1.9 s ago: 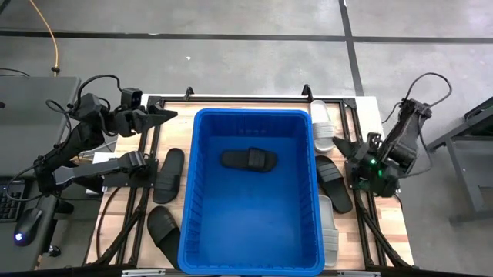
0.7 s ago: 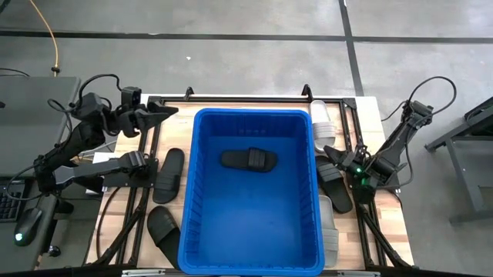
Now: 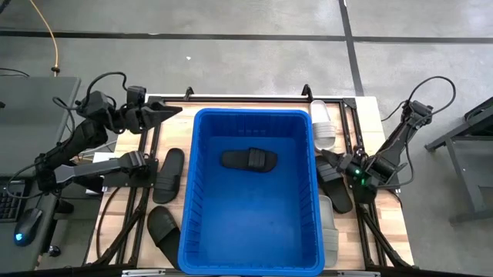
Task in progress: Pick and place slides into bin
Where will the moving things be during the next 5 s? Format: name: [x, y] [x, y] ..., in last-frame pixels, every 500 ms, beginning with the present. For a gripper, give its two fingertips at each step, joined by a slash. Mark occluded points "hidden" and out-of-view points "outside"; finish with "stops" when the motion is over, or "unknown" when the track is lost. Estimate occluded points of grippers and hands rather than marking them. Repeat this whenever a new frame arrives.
robot's left gripper: [183, 109]/[175, 113] [183, 108]/[176, 111] [187, 106]/[181, 109] [190, 105]/[185, 108] [191, 106]/[186, 108] [192, 106]/[187, 108] [195, 106]/[191, 108] [201, 105]/[199, 107] [201, 106]/[199, 107] [202, 111]/[199, 113] [202, 112]/[198, 114]
robot's right gripper: [321, 151]/[321, 153] [318, 163]/[318, 167] [316, 168]/[316, 171] [326, 143]/[326, 144] [327, 150]/[329, 143] [338, 130]/[340, 127] [347, 126]/[350, 125] [352, 163]/[359, 163] [344, 179]/[353, 180] [339, 182]/[350, 183] [325, 185]/[336, 189]

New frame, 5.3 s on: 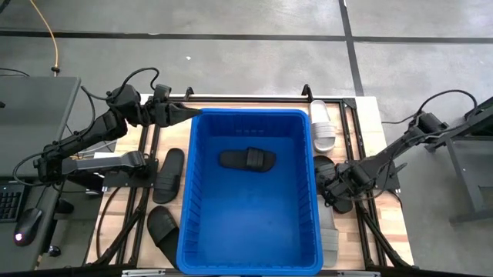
black slide sandal: [333, 184] [332, 183] [333, 180] [335, 177] [339, 179] [348, 186] [357, 193] [332, 185] [292, 184] [256, 181] [240, 173]
robot's left gripper: [202, 111]/[197, 112] [201, 108]/[195, 109] [201, 108]/[195, 109] [202, 109]/[196, 109] [202, 109]/[196, 109] [202, 108]/[196, 109] [202, 111]/[196, 112] [202, 123]/[195, 122] [209, 139]/[203, 132] [211, 161]/[209, 153] [210, 179]/[208, 173]
robot's right gripper: [322, 190]/[333, 195] [317, 176]/[328, 182] [316, 172]/[326, 177] [317, 164]/[320, 165] [327, 172]/[327, 172] [337, 183]/[337, 183] [335, 190]/[335, 190] [313, 185]/[313, 185] [279, 197]/[279, 197] [253, 192]/[253, 192] [238, 186]/[238, 186]

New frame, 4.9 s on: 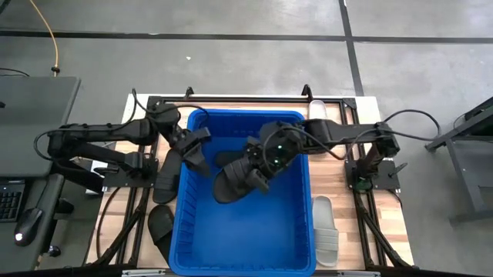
black slide sandal: [242, 174] [234, 172] [233, 172] [229, 172] [233, 142] [214, 83] [215, 73] [219, 78] [218, 77] [223, 82] [241, 100]
robot's left gripper: [211, 177]/[209, 170] [214, 180]/[214, 175] [215, 179]/[214, 178] [208, 179]/[207, 179] [211, 159]/[211, 159] [210, 110]/[210, 110] [214, 103]/[214, 102] [218, 108]/[217, 108] [218, 108]/[217, 107] [218, 109]/[217, 109] [222, 131]/[218, 131]
robot's right gripper: [240, 187]/[240, 187] [231, 180]/[231, 180] [229, 179]/[229, 179] [241, 177]/[243, 174] [261, 153]/[269, 145] [256, 134]/[266, 129] [235, 124]/[243, 123] [234, 109]/[239, 109] [227, 112]/[231, 112] [226, 118]/[226, 118] [260, 134]/[260, 134]

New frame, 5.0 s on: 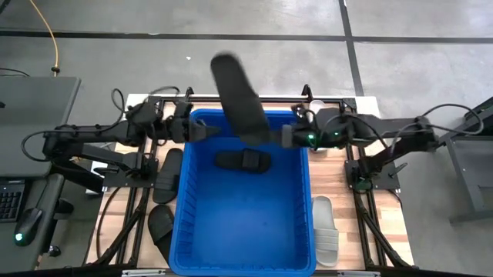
black slide sandal: [241, 100] [256, 150] [256, 165] [242, 169] [238, 166] [226, 170] [229, 153] [245, 141] [240, 144] [235, 148] [234, 150]
robot's left gripper: [222, 131]/[218, 131] [219, 138]/[217, 138] [218, 141]/[218, 142] [218, 146]/[216, 146] [214, 155]/[213, 155] [204, 156]/[203, 156] [204, 146]/[205, 146] [226, 138]/[227, 138] [224, 144]/[225, 143] [222, 141]/[223, 139] [222, 151]/[224, 150]
robot's right gripper: [260, 134]/[260, 134] [285, 170]/[285, 170] [285, 181]/[285, 181] [272, 185]/[272, 185] [269, 177]/[270, 177] [268, 165]/[274, 166] [283, 145]/[291, 145] [292, 136]/[299, 134] [299, 130]/[304, 127] stops

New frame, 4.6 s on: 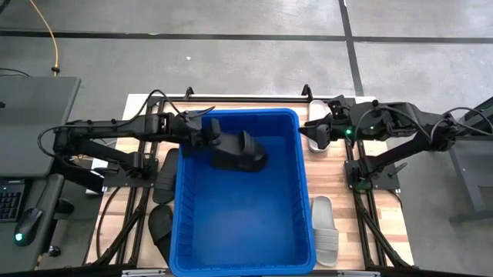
black slide sandal: [234, 148] [234, 150] [235, 152] [235, 153] [235, 154] [235, 155] [237, 159] [240, 165] [243, 171] [237, 175] [246, 189]
robot's left gripper: [219, 144]/[220, 142] [225, 151]/[227, 150] [224, 146]/[226, 145] [222, 148]/[226, 146] [213, 152]/[223, 148] [211, 152]/[223, 150] [222, 149]/[225, 148] [233, 144]/[235, 143] [229, 165]/[231, 165] [220, 174]/[223, 174] [230, 188]/[233, 188]

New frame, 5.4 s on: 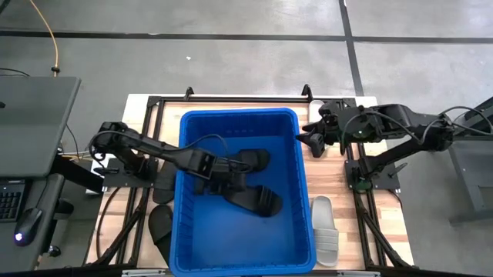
robot's left gripper: [227, 194]/[234, 194] [213, 194]/[228, 193] [238, 188]/[252, 191] [225, 176]/[232, 189] [191, 189]/[196, 206] [161, 226]/[164, 243] [149, 243]/[156, 259] [143, 256]/[147, 270] [140, 265]/outside [152, 266]/outside [163, 245]/[172, 256]
robot's right gripper: [295, 136]/[301, 129] [294, 136]/[300, 129] [297, 141]/[303, 134] [297, 142]/[304, 135] [299, 142]/[307, 137] [294, 157]/[302, 151] [304, 171]/[310, 162] [305, 175]/[310, 165] [302, 173]/[308, 163] [299, 174]/[305, 163] [300, 176]/[305, 166]

